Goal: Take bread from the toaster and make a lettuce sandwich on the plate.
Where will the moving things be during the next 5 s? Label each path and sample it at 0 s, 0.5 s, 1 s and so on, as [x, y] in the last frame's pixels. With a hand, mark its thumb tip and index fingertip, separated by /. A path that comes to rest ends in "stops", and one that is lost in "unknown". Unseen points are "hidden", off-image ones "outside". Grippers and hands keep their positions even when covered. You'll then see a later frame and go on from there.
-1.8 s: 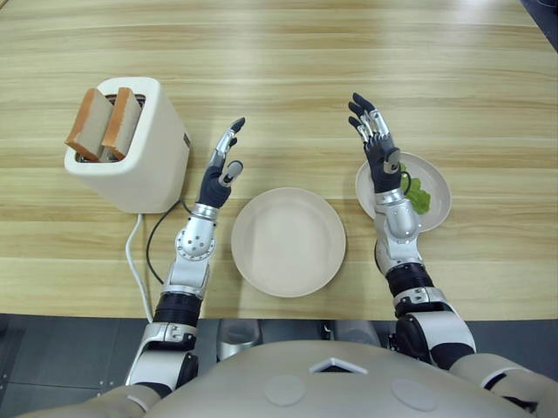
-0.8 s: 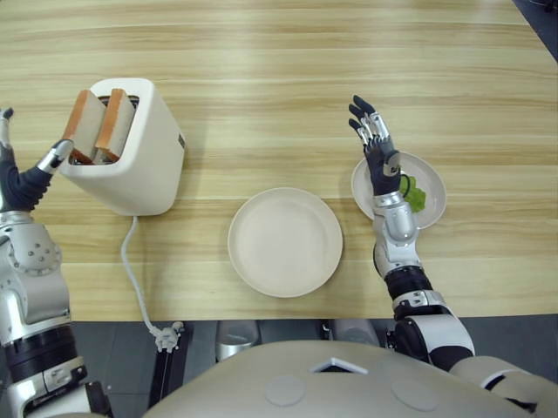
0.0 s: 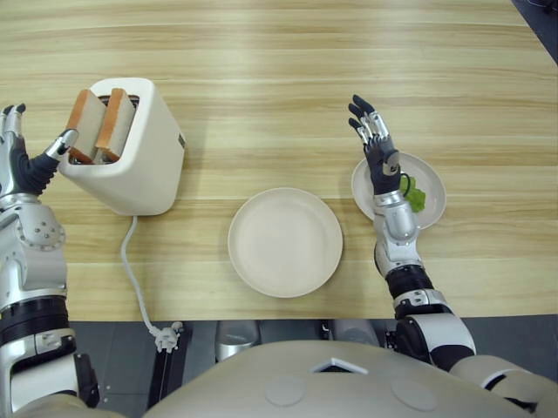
white bread slice: [88, 131] [86, 129] [90, 131] [92, 131] [97, 129] [90, 117] [83, 104] [56, 80] [103, 79] [247, 149] [286, 221]
white bread slice: [119, 129] [119, 129] [119, 129] [122, 128] [126, 128] [125, 127] [125, 125] [125, 125] [128, 123] [131, 122] [124, 125]
left robot hand: [76, 132]/[24, 106] [101, 138]/[56, 111] [78, 138]/[67, 138] [80, 138]/[70, 138] [87, 138]/[75, 136] [73, 114]/[59, 112] [59, 90]/[44, 87] [55, 81]/[39, 77] outside [212, 110]/[212, 106] [262, 188]/[257, 185]
right robot hand: [394, 155]/[354, 96] [393, 155]/[353, 97] [394, 155]/[354, 96] [394, 155]/[354, 96] [393, 155]/[354, 96] [391, 154]/[351, 96] [388, 154]/[349, 97] [388, 153]/[349, 96] [409, 153]/[383, 83] [431, 169]/[428, 92] [410, 207]/[421, 156]

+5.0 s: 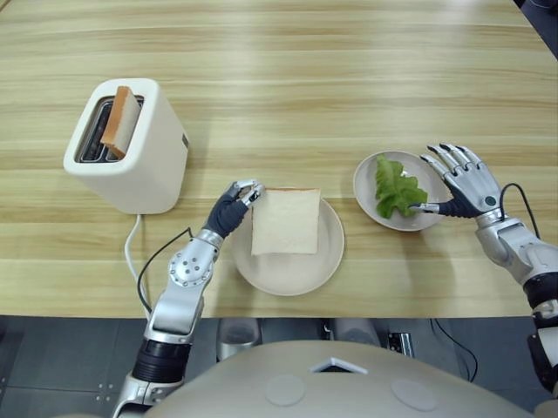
white bread slice: [286, 221] [285, 239] stops
green lettuce leaf: [398, 188] [395, 186] [395, 186] [395, 186] [394, 183] [388, 173] [368, 158] [304, 184] [274, 221] [282, 235] [284, 234]
left robot hand: [262, 188]/[257, 185] [267, 204]/[262, 199] [255, 190]/[237, 157] [244, 174]/[213, 127] [251, 178]/[222, 131] [253, 177]/[226, 132] [243, 168]/[212, 120] [202, 134]/[153, 71] [177, 120]/[118, 51] [175, 121]/[118, 56] [172, 122]/[116, 61]
right robot hand: [410, 207]/[421, 156] [407, 208]/[417, 157] [402, 211]/[409, 162] [401, 214]/[402, 168] [405, 205]/[399, 172] [403, 182]/[397, 169] [380, 163]/[378, 146] [319, 180]/[311, 166] [291, 219]/[280, 207] [309, 250]/[290, 230] [306, 256]/[277, 206]

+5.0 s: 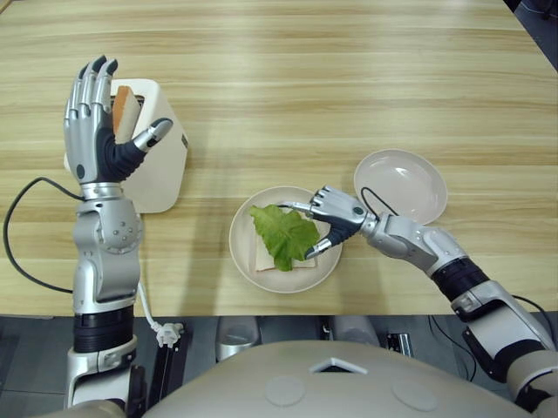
white bread slice: [125, 125] [126, 125] [127, 124] [125, 121] [126, 119] [129, 121] [123, 121] [121, 121] [121, 121] [119, 121] [114, 117]
left robot hand: [172, 122]/[116, 61] [159, 144]/[106, 100] [150, 155]/[110, 132] [140, 148]/[106, 134] [138, 143]/[107, 128] [138, 141]/[109, 124] [129, 139]/[101, 121] [122, 136]/[100, 117] [129, 132]/[93, 107] [123, 132]/[93, 113] [110, 126]/[90, 114]
right robot hand: [306, 256]/[277, 206] [321, 219]/[298, 153] [328, 207]/[308, 138] [327, 212]/[307, 144] [324, 215]/[305, 149] [323, 216]/[305, 150] [323, 216]/[306, 151] [322, 217]/[306, 153] stops

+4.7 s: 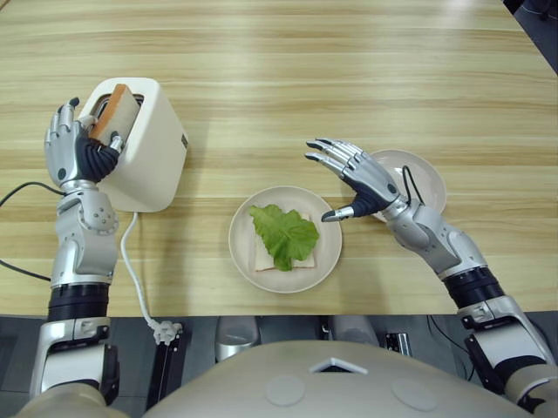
white bread slice: [117, 121] [112, 115] [94, 40] [278, 170] [295, 211] [287, 232] [287, 231] [290, 233] [292, 234] [296, 225] [296, 224]
green lettuce leaf: [284, 234] [284, 234] [284, 234] [284, 234] [284, 234] [284, 234] [285, 232] [290, 233] [293, 233] stops
left robot hand: [115, 133]/[97, 120] [107, 122]/[86, 110] [70, 31]/[33, 17] [255, 157]/[245, 139] [277, 192]/[271, 178] [274, 210]/[269, 196] [274, 211]/[268, 197] [274, 219]/[270, 201] [195, 95]/[143, 21] [236, 198]/[242, 191] [239, 302]/[245, 300]
right robot hand: [322, 219]/[305, 155] [323, 220]/[306, 157] [344, 190]/[336, 119] [390, 177]/[382, 98] [353, 241]/[326, 168] [339, 281]/[299, 215] [327, 305]/[281, 248] [320, 300]/[280, 256] [317, 295]/[281, 253] [360, 221]/[347, 217] [347, 316]/[339, 312]

